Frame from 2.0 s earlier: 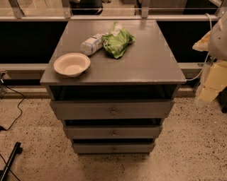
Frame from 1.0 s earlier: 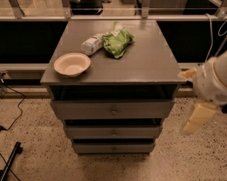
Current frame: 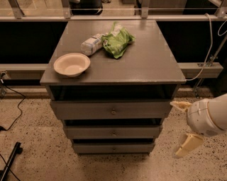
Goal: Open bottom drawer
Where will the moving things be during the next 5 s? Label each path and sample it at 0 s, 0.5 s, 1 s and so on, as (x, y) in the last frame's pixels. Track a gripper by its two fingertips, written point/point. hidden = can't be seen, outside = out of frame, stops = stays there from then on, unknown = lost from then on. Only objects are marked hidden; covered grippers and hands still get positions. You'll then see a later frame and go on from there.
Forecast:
robot gripper: (171, 103)/(175, 157) (164, 116)/(167, 163) (159, 121)/(164, 167) (155, 124)/(162, 169) (149, 132)/(159, 173) (146, 139)/(157, 177) (146, 139)/(155, 176) (146, 141)/(151, 176) (145, 141)/(149, 174) (142, 141)/(147, 173) (141, 142)/(146, 172)

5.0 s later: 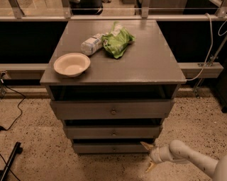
grey drawer with round knob: (114, 146) (114, 146) (114, 146) (114, 146) (114, 146) (114, 148) (113, 152) stops
robot gripper: (141, 142)/(146, 172) (140, 142)/(145, 172) (141, 140)/(145, 168) (142, 139)/(145, 164) (141, 140)/(142, 158) (140, 144)/(140, 155) (140, 153)/(142, 158) (140, 153)/(142, 159) (140, 153)/(141, 159) (140, 150)/(142, 162) (140, 141)/(145, 171)

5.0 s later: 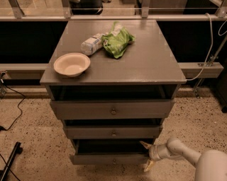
grey drawer with round knob: (113, 152) (113, 152) (113, 152) (114, 155) (114, 159) (114, 159) (114, 158) (114, 159) (114, 159) (114, 161) (114, 164)
robot gripper: (140, 141)/(145, 171) (140, 144)/(144, 171) (139, 151)/(142, 166) (140, 156)/(141, 165) (140, 164)/(142, 173) (138, 161)/(141, 174) (138, 152)/(146, 180) (138, 154)/(146, 180) (137, 160)/(144, 180) (137, 167)/(143, 180) (139, 175)/(144, 180)

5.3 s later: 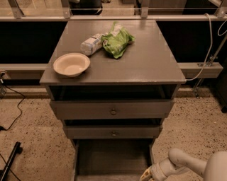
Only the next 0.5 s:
robot gripper: (140, 180)/(144, 180) (138, 175)/(144, 180)

